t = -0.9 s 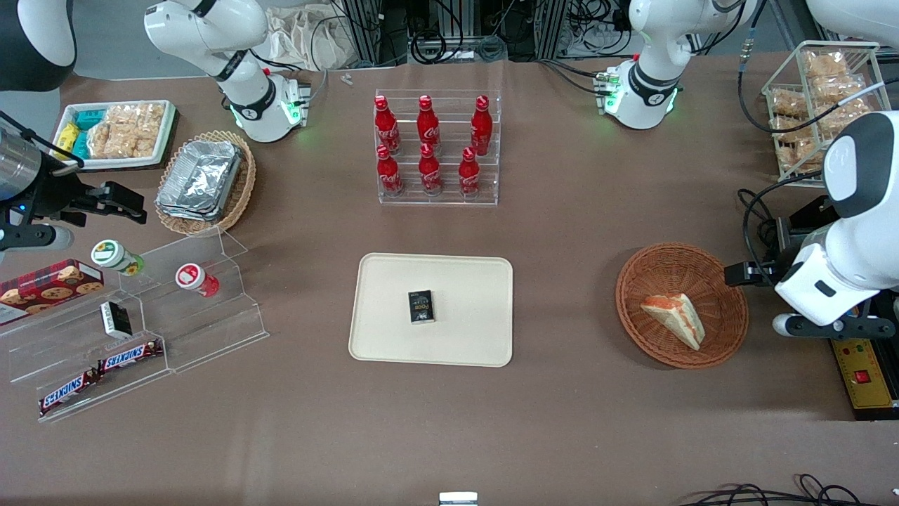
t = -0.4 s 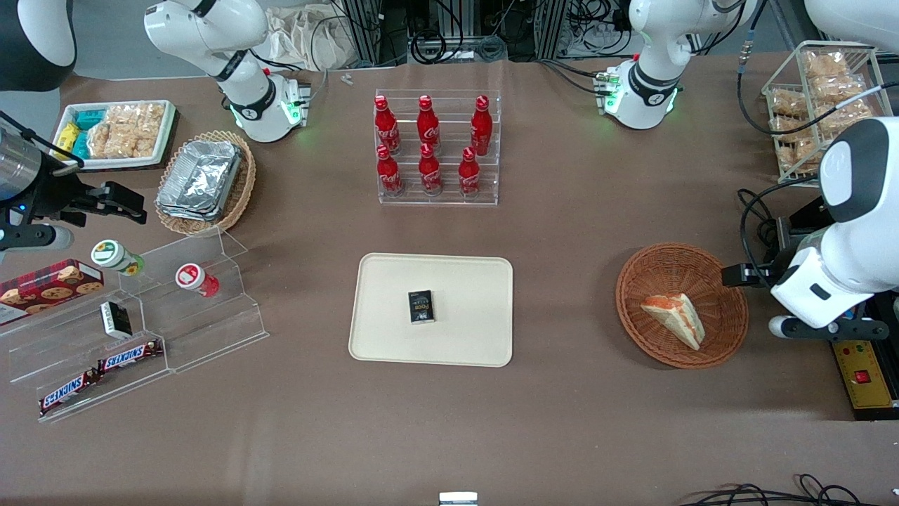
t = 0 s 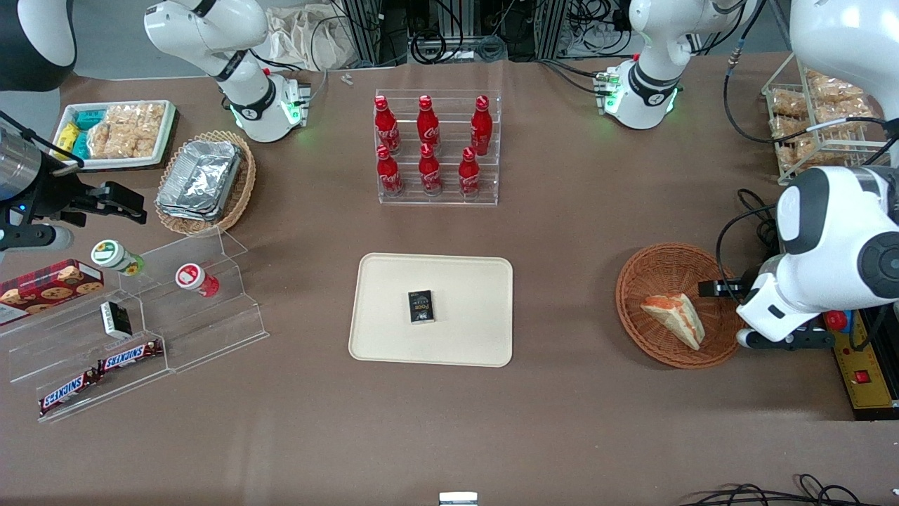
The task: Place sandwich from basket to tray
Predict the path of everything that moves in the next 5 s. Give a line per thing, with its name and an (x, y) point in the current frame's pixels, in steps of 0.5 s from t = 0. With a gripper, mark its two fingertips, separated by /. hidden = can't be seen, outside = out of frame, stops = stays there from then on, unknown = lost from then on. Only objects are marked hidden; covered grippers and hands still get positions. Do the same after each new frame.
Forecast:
triangular sandwich: (676, 318) (676, 318) (676, 318) (676, 318) (676, 318) (682, 310) (692, 289) (672, 277) (611, 287) (560, 296) (530, 304)
gripper: (705, 295)/(753, 294) (691, 315)/(727, 294) (681, 329)/(702, 297) (675, 329)/(694, 296) (672, 327)/(691, 295) (680, 318)/(687, 304) (704, 286)/(709, 278) (686, 268)/(692, 263) (628, 257)/(636, 254) (538, 291)/(545, 290) (486, 303)/(492, 303)

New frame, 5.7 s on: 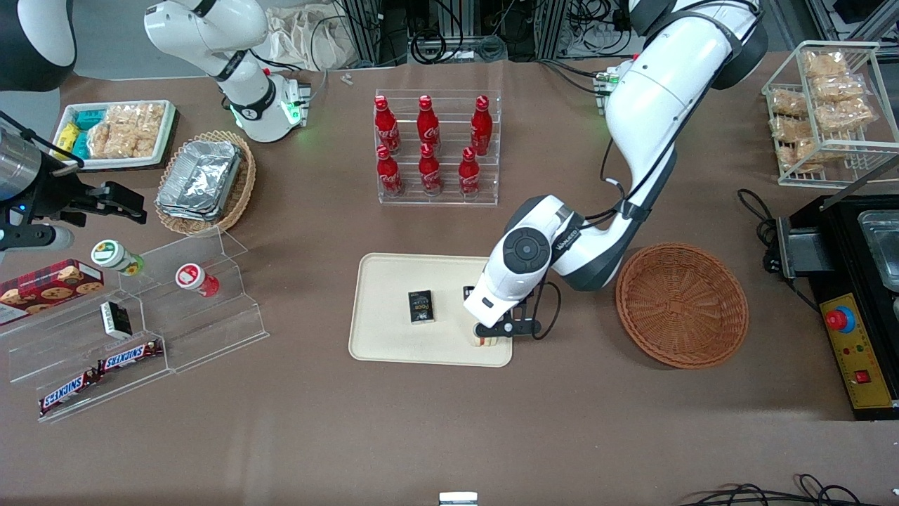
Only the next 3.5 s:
gripper: (477, 308)/(505, 305) (505, 299)/(547, 294) (596, 269)/(647, 271) (680, 257)/(737, 257) (711, 256)/(769, 253) (743, 253)/(802, 251) (748, 248)/(807, 244) (756, 245)/(815, 245)

